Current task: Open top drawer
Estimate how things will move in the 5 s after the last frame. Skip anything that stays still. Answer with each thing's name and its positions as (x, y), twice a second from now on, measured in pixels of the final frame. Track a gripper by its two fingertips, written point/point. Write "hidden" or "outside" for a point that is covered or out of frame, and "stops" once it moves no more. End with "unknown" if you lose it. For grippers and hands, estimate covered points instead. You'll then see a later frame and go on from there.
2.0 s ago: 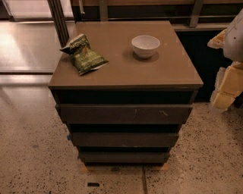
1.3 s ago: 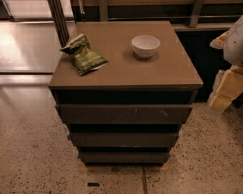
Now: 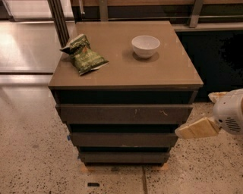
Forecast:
robot gripper: (176, 132)/(209, 95) (180, 127)/(203, 102) (185, 122)/(197, 108) (186, 119)/(191, 113) (178, 119)/(181, 115) (173, 120)/(175, 117) (172, 121)/(175, 118) (167, 119)/(170, 115) (163, 111)/(166, 108) (162, 106)/(165, 103) (160, 100)/(163, 97)

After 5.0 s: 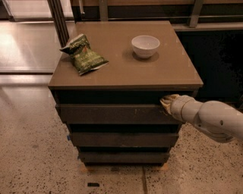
gray wooden drawer: (124, 112) (124, 113) (124, 114) (124, 115) (124, 116) (124, 117) (124, 119) (124, 120) (124, 122) (124, 123) (124, 125)
robot gripper: (160, 100)/(163, 97) (159, 99)/(162, 97) (159, 100)/(162, 97) (160, 102)/(163, 100) (161, 104)/(164, 102) (162, 106)/(165, 103) (163, 108)/(166, 105) (162, 110)/(164, 107) (162, 113)/(164, 111) (160, 115)/(163, 113) (159, 117)/(162, 115)

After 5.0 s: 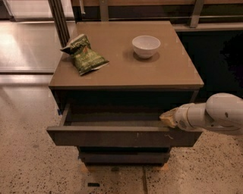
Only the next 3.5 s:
gray wooden drawer: (124, 125) (124, 127) (124, 130) (124, 132) (124, 134) stops
robot gripper: (159, 117)/(162, 115) (159, 123)/(162, 120) (158, 127)/(161, 124) (158, 131)/(160, 129) (161, 128)/(164, 125) (166, 120)/(169, 117) (172, 118)/(174, 115) (171, 119)/(174, 115)

